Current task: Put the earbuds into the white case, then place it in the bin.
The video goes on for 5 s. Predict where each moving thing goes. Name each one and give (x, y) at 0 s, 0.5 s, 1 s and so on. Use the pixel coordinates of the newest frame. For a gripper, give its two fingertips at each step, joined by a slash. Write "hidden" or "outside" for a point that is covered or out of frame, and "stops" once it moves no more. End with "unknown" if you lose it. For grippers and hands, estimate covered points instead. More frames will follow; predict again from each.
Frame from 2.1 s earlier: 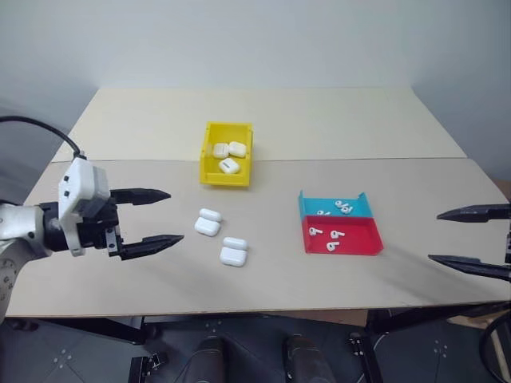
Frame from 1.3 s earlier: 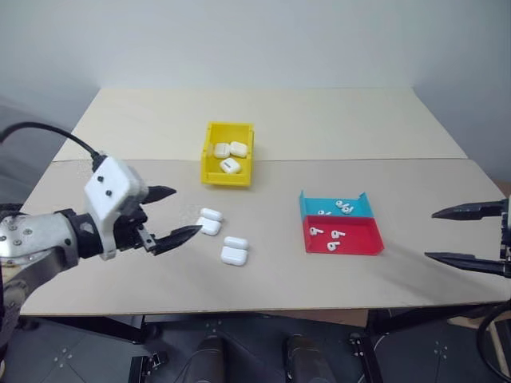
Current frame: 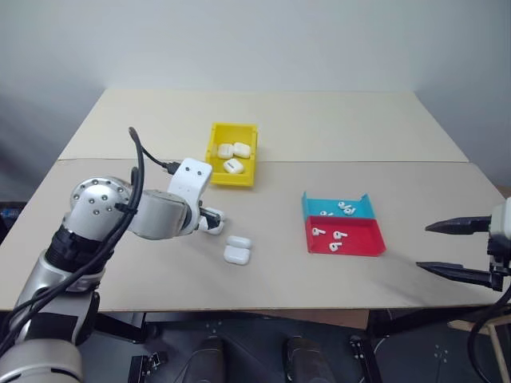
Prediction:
white earbud charging case: (209, 223) (218, 221) (220, 221) (221, 221) (220, 211) (221, 176) (253, 211) (253, 220) (254, 230) stops
left gripper: (200, 211)/(220, 219) (209, 218)/(231, 225) (210, 220)/(231, 226) (210, 221)/(231, 228) (208, 212)/(230, 221) (209, 176)/(234, 191) (246, 203)/(267, 229) (246, 212)/(267, 239) (246, 220)/(268, 249) (245, 221)/(267, 249) (244, 219)/(265, 245)
right gripper: (425, 229)/(416, 263) (426, 230)/(416, 264) (425, 230)/(415, 264) (425, 229)/(414, 263) (425, 224)/(414, 258) (420, 205)/(412, 242) (387, 214)/(391, 253) (363, 224)/(368, 255) (339, 234)/(345, 257) (333, 239)/(339, 257) (332, 241)/(338, 255)

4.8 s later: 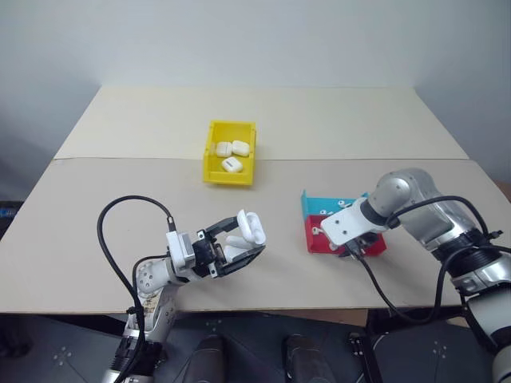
white earbud charging case: (252, 228) (252, 226) (253, 226) (253, 227) (256, 219) (271, 208) (274, 203) (274, 203) (272, 207) (250, 219) (245, 226)
white earbud: (335, 247) (335, 247) (335, 247) hidden (336, 195) (339, 138) (288, 174) (278, 183) (275, 194) (253, 208) (246, 215)
left gripper: (244, 219)/(265, 247) (244, 218)/(265, 243) (244, 218)/(266, 244) (244, 219)/(267, 244) (247, 211)/(271, 237) (262, 199)/(289, 232) (264, 196)/(293, 228) (264, 196)/(293, 229) (263, 200)/(291, 232) (243, 210)/(266, 240) (237, 217)/(259, 244)
right gripper: (332, 240)/(339, 256) (332, 243)/(336, 253) (332, 244)/(335, 251) (332, 244)/(335, 250) (333, 201)/(333, 211) (333, 132)/(329, 145) (281, 167)/(280, 184) (272, 175)/(271, 192) (272, 176)/(271, 201) (318, 158)/(315, 184) (321, 176)/(325, 198)

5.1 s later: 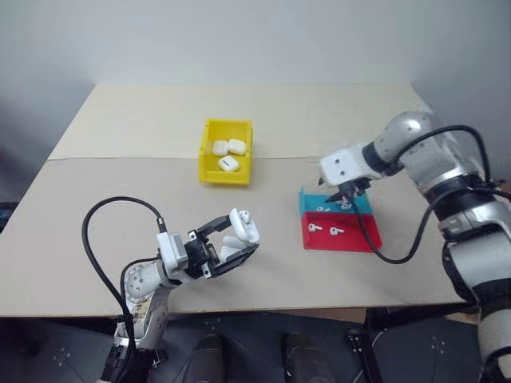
right gripper: (319, 182)/(325, 202) (326, 195)/(332, 208) (336, 191)/(343, 203) (341, 193)/(348, 204) (340, 198)/(346, 208) (338, 201)/(344, 210) (337, 202)/(341, 210) (336, 203)/(340, 210) stops

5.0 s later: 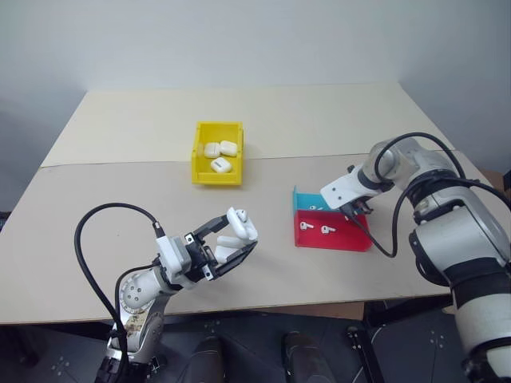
white earbud charging case: (242, 225) (242, 225) (242, 225) (244, 219) (249, 194) (259, 188) (269, 195) (270, 196) (270, 196) (269, 196) (282, 205)
white earbud: (242, 215) (241, 215) (241, 215) (243, 209) (249, 183) (262, 176) (273, 183) (273, 185) (273, 185) (272, 186) (285, 197)
white earbud: hidden hidden (335, 203) (331, 177) (339, 112) (342, 151) (304, 178) (286, 194) (281, 199) (277, 203) (289, 210)
left gripper: (235, 217)/(257, 241) (234, 217)/(257, 241) (234, 217)/(256, 241) (236, 211)/(259, 236) (240, 188)/(268, 213) (250, 184)/(279, 211) (260, 189)/(287, 220) (260, 191)/(287, 221) (260, 191)/(286, 222) (259, 191)/(284, 223) (272, 195)/(293, 227)
right gripper: (335, 204)/(337, 210) (335, 204)/(337, 210) (333, 199)/(334, 205) (331, 173)/(330, 182) (341, 106)/(333, 120) (345, 143)/(334, 161) (306, 169)/(298, 189) (288, 185)/(281, 207) (284, 187)/(278, 217) (281, 191)/(277, 223) (278, 189)/(277, 206)

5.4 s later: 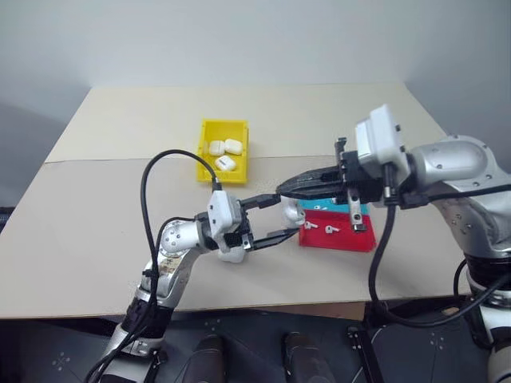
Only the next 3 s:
white earbud charging case: (292, 211) (300, 213) (297, 209) hidden (236, 158) stops
left gripper: (282, 198)/(299, 230) (289, 197)/(307, 230) (280, 189)/(296, 217) (241, 162)/(257, 169) (220, 145)/(241, 142) (199, 150)/(225, 158) (173, 157)/(203, 175)
right gripper: (276, 188)/(278, 192) (278, 194)/(279, 198) (292, 183)/(294, 187) (324, 156)/(325, 160) (336, 146)/(336, 150) (357, 182)/(357, 185) (381, 205)/(381, 208)

